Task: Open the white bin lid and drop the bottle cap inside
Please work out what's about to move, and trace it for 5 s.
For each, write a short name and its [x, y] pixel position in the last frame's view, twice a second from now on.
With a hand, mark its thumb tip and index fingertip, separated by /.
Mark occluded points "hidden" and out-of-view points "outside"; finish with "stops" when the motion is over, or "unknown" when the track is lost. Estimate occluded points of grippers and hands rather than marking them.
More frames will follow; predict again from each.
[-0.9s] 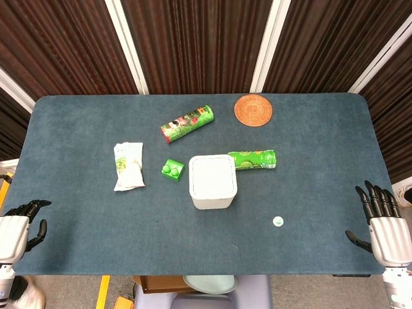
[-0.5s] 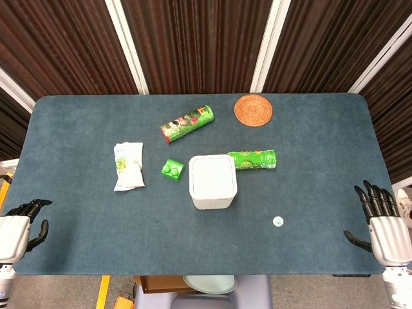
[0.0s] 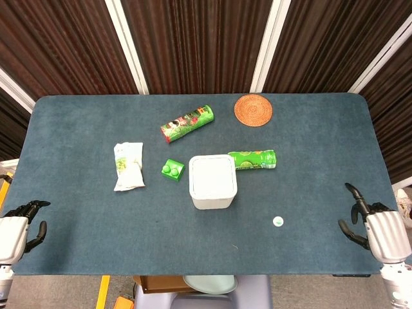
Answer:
white bin lid: [212, 176] [212, 176] [212, 176] [212, 176] [212, 176] [213, 177] [214, 176] [214, 176] [213, 176] [212, 164] [212, 157]
right robot hand: [340, 221]/[346, 184] [308, 207]/[292, 187] [281, 199]/[267, 187] [254, 196]/[242, 187] [244, 191]/[232, 183] [242, 191]/[231, 183] [244, 189]/[233, 182] [245, 190]/[233, 183] [245, 191]/[233, 185] [259, 189]/[245, 179] [284, 206]/[272, 189]

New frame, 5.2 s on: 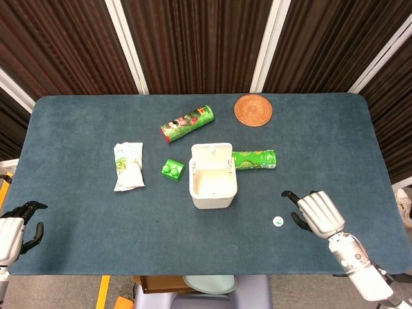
white and green bottle cap: [278, 221] [278, 221] [278, 221] [278, 221] [277, 220] [275, 217] [262, 208] [241, 193] [225, 190] [218, 196] [218, 196]
right robot hand: [292, 214]/[283, 195] [292, 228]/[284, 210] [286, 225]/[280, 210] [281, 226]/[274, 212] [278, 226]/[272, 214] [276, 223]/[272, 212] [262, 215]/[259, 202] [241, 200]/[236, 187] [233, 191]/[222, 168] [268, 195]/[260, 168] [329, 205]/[332, 179]

